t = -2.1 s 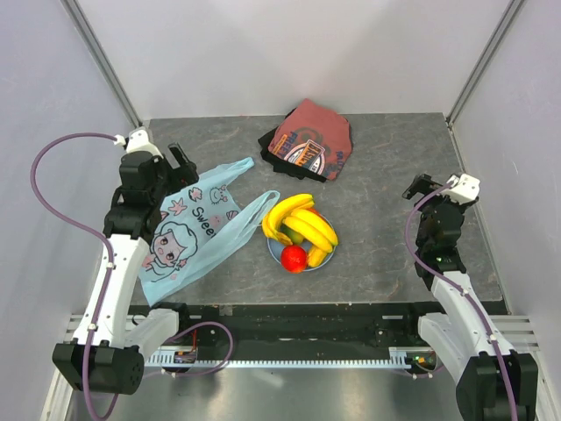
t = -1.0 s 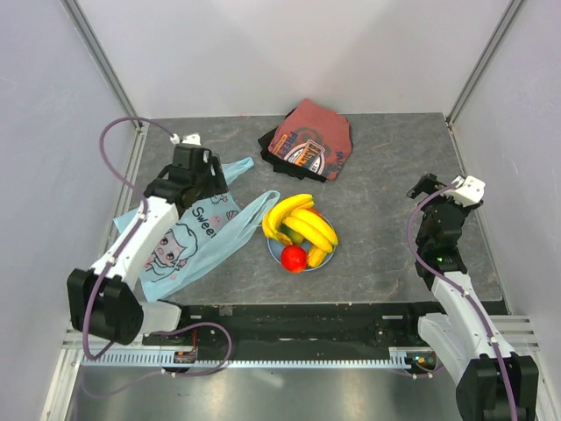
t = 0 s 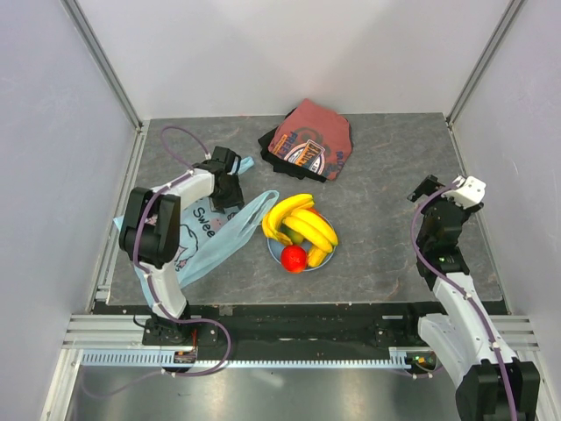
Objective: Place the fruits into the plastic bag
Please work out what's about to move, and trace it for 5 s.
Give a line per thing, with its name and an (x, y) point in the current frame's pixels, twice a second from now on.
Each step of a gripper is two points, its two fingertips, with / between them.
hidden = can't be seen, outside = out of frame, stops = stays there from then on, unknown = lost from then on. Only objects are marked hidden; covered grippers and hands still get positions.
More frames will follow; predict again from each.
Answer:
light blue plastic bag: (189, 230) (194, 223) (198, 209) (208, 183) (226, 176) (225, 179) (229, 176) (229, 175) (228, 179) (229, 190) (233, 190)
robot's left gripper: (225, 211)/(240, 207) (232, 208)/(232, 208) (213, 172)/(213, 172) (215, 146)/(215, 146) (228, 153)/(228, 153) (230, 164)/(230, 164) (230, 160)/(230, 160) (230, 160)/(230, 160) (229, 160)/(229, 160) (226, 164)/(232, 161) (249, 177)/(262, 174)
robot's right gripper: (425, 181)/(454, 196) (422, 178)/(451, 193) (424, 154)/(454, 168) (414, 128)/(444, 138) (314, 140)/(333, 136) (250, 167)/(260, 165) (239, 173)/(245, 172) (235, 177)/(238, 177) (241, 173)/(241, 173) (259, 171)/(259, 171) (259, 171)/(259, 171)

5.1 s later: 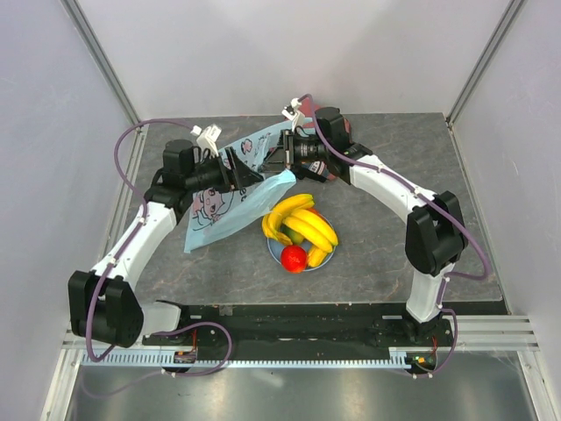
light blue plastic bag: (234, 189) (235, 190) (233, 191) (229, 191) (229, 188) (228, 187) (224, 191) (221, 195) (218, 193) (216, 189) (217, 188)
robot's left gripper: (249, 180)/(262, 177) (251, 181)/(253, 181) (228, 168)/(228, 168) (203, 172)/(203, 172) (172, 161)/(172, 161) (203, 166)/(203, 166) (203, 165)/(203, 165) (208, 168)/(208, 168) (205, 163)/(205, 163) (206, 155)/(206, 155) (206, 155)/(206, 155)
robot's right gripper: (260, 170)/(260, 170) (262, 173)/(262, 173) (279, 179)/(279, 179) (282, 180)/(282, 180) (286, 176)/(286, 176) (284, 171)/(301, 165) (302, 191)/(319, 180) (288, 170)/(305, 158) (296, 185)/(314, 171) (307, 228)/(324, 208) (303, 240)/(318, 218)

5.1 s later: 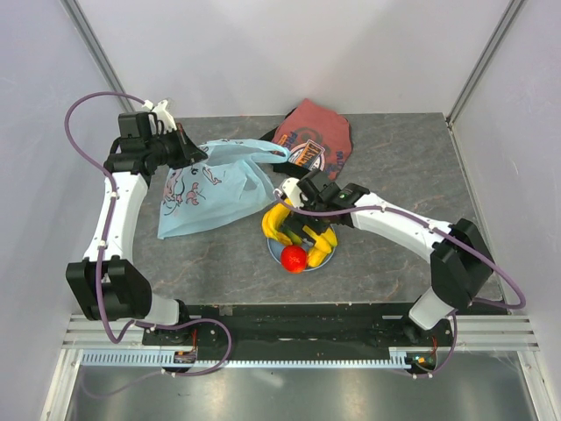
light blue plastic bag: (217, 188) (217, 188) (217, 188) (216, 196) (215, 204) (216, 206) (214, 209) (210, 212) (211, 211) (209, 218) (209, 218)
yellow banana bunch: (312, 229) (313, 228) (318, 222) (292, 202) (264, 182) (257, 166) (247, 175) (237, 189) (238, 218) (236, 224) (235, 225)
robot's left gripper: (206, 155)/(206, 155) (206, 156)/(206, 156) (207, 156)/(207, 156) (210, 168)/(210, 168) (213, 181)/(213, 181) (218, 182)/(218, 182) (223, 184)/(223, 184) (218, 170)/(218, 170) (218, 171)/(218, 171) (219, 182)/(219, 182) (217, 183)/(217, 183)
robot's right gripper: (303, 240)/(318, 217) (304, 237)/(316, 218) (309, 230)/(322, 209) (263, 197)/(277, 179) (251, 189)/(264, 174) (247, 173)/(262, 162) (229, 151)/(246, 145) (222, 190)/(236, 186) (229, 212)/(242, 210) (238, 205)/(254, 203) (257, 184)/(269, 180)

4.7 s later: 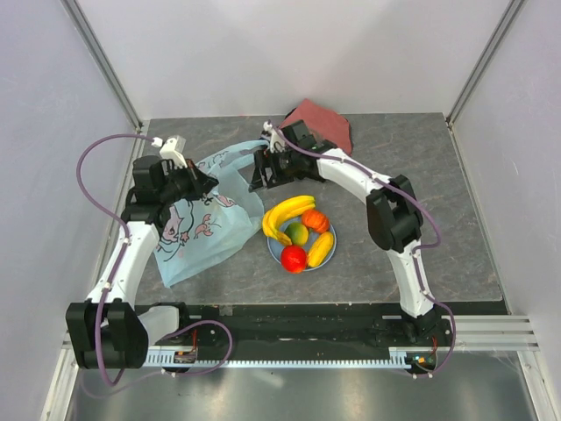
light blue plastic bag: (209, 218) (209, 218) (208, 220) (208, 219) (219, 161) (235, 151) (246, 151) (240, 153) stops
yellow banana bunch: (235, 225) (235, 225) (235, 225) (235, 225) (230, 207) (253, 192) (262, 191) (261, 187) stops
robot's left gripper: (217, 181)/(217, 181) (217, 183)/(217, 183) (218, 185)/(218, 185) (219, 186)/(219, 186) (196, 148)/(196, 148) (203, 152)/(203, 152) (212, 155)/(212, 155) (214, 162)/(214, 162) stops
robot's right gripper: (250, 191)/(267, 187) (257, 192)/(267, 188) (254, 203)/(262, 201) (253, 202)/(253, 202) (244, 140)/(244, 140) (247, 120)/(247, 120) (258, 125)/(272, 123) (291, 140)/(313, 134) (313, 211)/(333, 203) (307, 219)/(328, 211) (307, 222)/(324, 216)

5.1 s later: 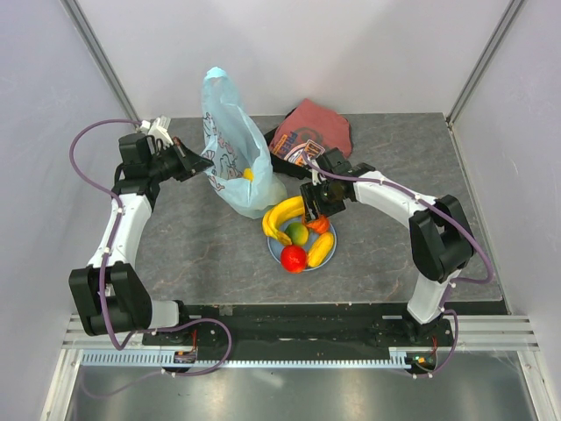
light blue plastic bag: (238, 154) (236, 156) (235, 157) (241, 158) (246, 158) (250, 158) (250, 160) (250, 161) (250, 163) (247, 165) (246, 166)
orange ribbed fruit: (316, 221) (318, 222) (321, 219) (277, 166) (245, 147) (253, 155) (259, 173) (259, 186) (258, 193) hidden hidden
robot's left gripper: (212, 162)/(212, 162) (213, 165)/(213, 165) (213, 166)/(213, 166) (214, 165)/(214, 165) (219, 166)/(219, 166) (222, 166)/(222, 166) (223, 168)/(223, 168) stops
robot's right gripper: (308, 221)/(323, 216) (309, 222)/(325, 216) (312, 218)/(327, 212) (287, 172)/(300, 163) (236, 146)/(248, 136) (245, 155)/(259, 146) (250, 177)/(264, 167) (251, 186)/(268, 174) (244, 188)/(261, 175) (235, 175)/(251, 162) (256, 166)/(273, 150)

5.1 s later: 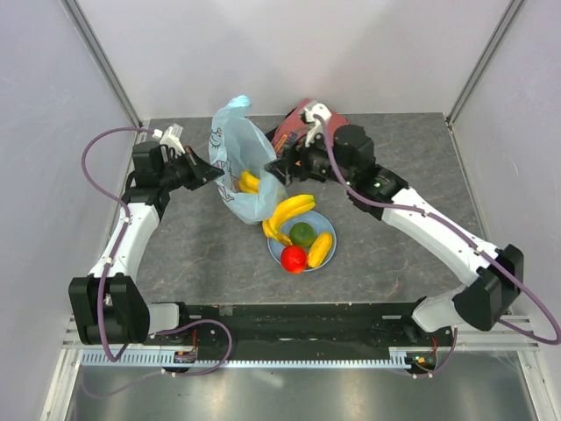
yellow banana bunch: (285, 215) (285, 215) (285, 215) (285, 215) (285, 215) (283, 212) (283, 209) (289, 201) (319, 186) (280, 143) (237, 158)
blue plate: (302, 241) (302, 241) (302, 241) (302, 241) (302, 241) (293, 239) stops
red apple: (294, 259) (294, 259) (294, 259) (294, 259) (294, 259) (282, 255) (276, 253) stops
green round fruit: (302, 234) (302, 234) (302, 234) (302, 234) (302, 234) (293, 233) stops
yellow oblong mango: (319, 250) (319, 250) (319, 250) (319, 250) (319, 250) (309, 249) (304, 249) stops
robot's right gripper: (266, 165)/(285, 151) (324, 187)/(345, 184) (299, 211)/(317, 202) (298, 200)/(312, 185) (297, 206)/(304, 192) (299, 208)/(303, 201) (301, 207)/(303, 201) (306, 198)/(309, 192) (338, 192)/(342, 188) (312, 142)/(317, 139) (259, 162)/(264, 158)

